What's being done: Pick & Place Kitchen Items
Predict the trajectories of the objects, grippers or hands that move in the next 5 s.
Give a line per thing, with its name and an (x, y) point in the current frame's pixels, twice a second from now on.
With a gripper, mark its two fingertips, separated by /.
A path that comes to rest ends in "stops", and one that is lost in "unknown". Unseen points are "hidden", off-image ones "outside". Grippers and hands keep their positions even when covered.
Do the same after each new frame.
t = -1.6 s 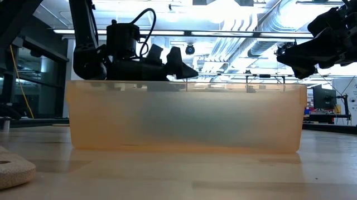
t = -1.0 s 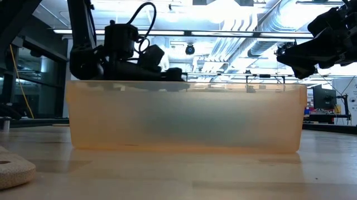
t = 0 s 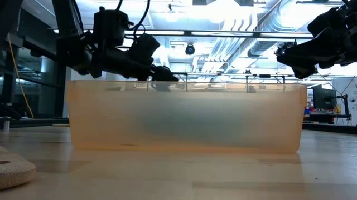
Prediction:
robot's left gripper: (163, 74)/(176, 82) (168, 77)/(178, 87) (175, 79)/(184, 90) (170, 77)/(180, 86) (171, 60)/(181, 65) (143, 71)/(150, 69) (151, 81)/(151, 81) (160, 81)/(160, 81) (155, 66)/(155, 66) (109, 60)/(109, 60) (60, 60)/(60, 60)

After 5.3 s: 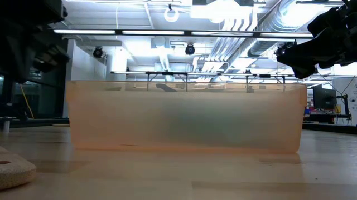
wooden spatula with a hole in the handle: (4, 164) (4, 164) (4, 164) (4, 164) (4, 164) (4, 164) (4, 164) (0, 167) hidden hidden (38, 7)
robot's left gripper: (24, 70)/(24, 70) outside outside (3, 125)/outside (0, 130)/outside outside outside outside outside outside outside

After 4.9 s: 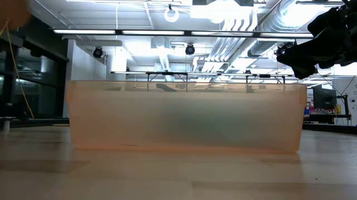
wooden spatula with a hole in the handle: (10, 8) (133, 7) (176, 29) (171, 57) (166, 80) hidden hidden hidden hidden hidden hidden
robot's left gripper: outside (158, 4)/(154, 3) (181, 28)/(180, 30) (181, 58)/(179, 60) (172, 83)/(170, 84) (171, 94)/(169, 96) (179, 97)/(177, 99) (181, 101)/(178, 103) (183, 100)/(179, 103) (183, 99)/(180, 102) (160, 89)/(160, 91)

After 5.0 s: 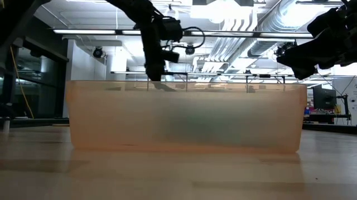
robot's left gripper: (160, 89)/(160, 91) (134, 93)/(136, 94) (105, 110)/(109, 113) (107, 111)/(113, 113) (122, 112)/(134, 110) (128, 111)/(141, 107) (139, 108)/(149, 102) (134, 110)/(140, 107) (116, 113)/(119, 112) (104, 114)/(106, 114) (116, 126)/(117, 125)

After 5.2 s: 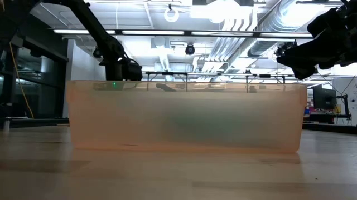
flat wooden utensil: (96, 125) (96, 125) (97, 125) (98, 125) hidden hidden hidden (135, 91) (155, 82) (178, 88) (185, 94)
robot's left gripper: (116, 125)/(117, 124) (117, 122)/(118, 120) (115, 131)/(116, 129) (114, 131)/(115, 130) (118, 117)/(119, 117) (126, 100)/(127, 98) (119, 100)/(121, 98) (144, 87)/(145, 85) (161, 81)/(162, 78) (186, 87)/(187, 84) (189, 90)/(191, 87)

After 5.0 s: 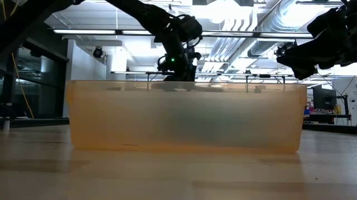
robot's left gripper: (189, 90)/(191, 87) (194, 99)/(196, 96) (188, 101)/(190, 98) (195, 110)/(198, 108) (195, 111)/(199, 107) (208, 83)/(213, 78) (219, 56)/(226, 52) (210, 67)/(216, 64) (211, 63)/(216, 59) (206, 44)/(211, 40) (208, 42)/(213, 38)

